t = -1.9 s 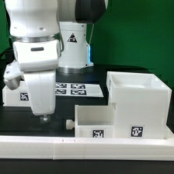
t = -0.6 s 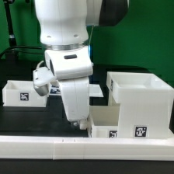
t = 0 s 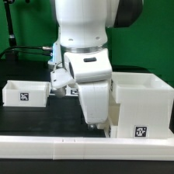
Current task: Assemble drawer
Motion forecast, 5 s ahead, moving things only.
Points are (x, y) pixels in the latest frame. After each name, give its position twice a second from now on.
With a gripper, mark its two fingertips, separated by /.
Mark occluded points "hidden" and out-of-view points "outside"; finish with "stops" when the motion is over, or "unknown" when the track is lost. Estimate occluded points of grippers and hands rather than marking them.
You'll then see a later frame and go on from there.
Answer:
white drawer with knob: (125, 124) (127, 124) (129, 124) stops
robot gripper: (92, 130)/(92, 128) (80, 116)/(80, 114) (67, 102)/(68, 99) (61, 98)/(64, 89) (46, 91)/(60, 80) (34, 87)/(57, 79) (31, 88)/(60, 84) (33, 91)/(62, 91) (33, 95)/(62, 96) (38, 96)/(56, 97) (43, 96)/(51, 97)

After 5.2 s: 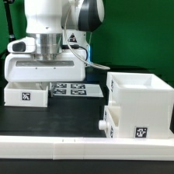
white drawer with knob: (27, 94) (34, 89) (40, 86) (41, 91) (49, 94) (57, 97) (65, 101) (75, 103) (86, 104) (88, 104) (93, 105)
robot gripper: (45, 97)/(50, 97) (52, 89)/(57, 89) (58, 83)/(62, 82) (55, 86)/(58, 83) (58, 90)/(61, 88) (61, 95)/(63, 92) (65, 99)/(65, 97) (73, 102)/(73, 99) (83, 102)/(83, 100) (86, 103)/(86, 100) (91, 104)/(91, 101)

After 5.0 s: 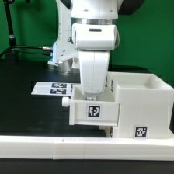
white drawer with knob: (93, 105) (94, 105) (94, 105) (93, 106) (93, 106) (93, 106) (93, 105) (96, 106) stops
robot gripper: (91, 104)/(91, 101) (92, 104)/(91, 102) (90, 104)/(90, 101) (89, 104)/(89, 101) (89, 104)/(88, 102) (89, 104)/(88, 102) (89, 104)/(89, 101) (92, 104)/(90, 100) (93, 105)/(90, 97) (87, 95)/(83, 85) (76, 90)/(74, 78)

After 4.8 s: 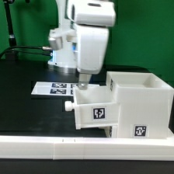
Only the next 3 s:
white drawer with knob: (97, 107) (97, 107) (97, 107) (97, 107) (112, 105) (128, 105) (131, 105)
robot gripper: (83, 89)/(79, 77) (66, 90)/(66, 78) (49, 105)/(51, 99) (60, 111)/(61, 109) (77, 110)/(78, 109) (92, 112)/(93, 110) (95, 111)/(96, 110)

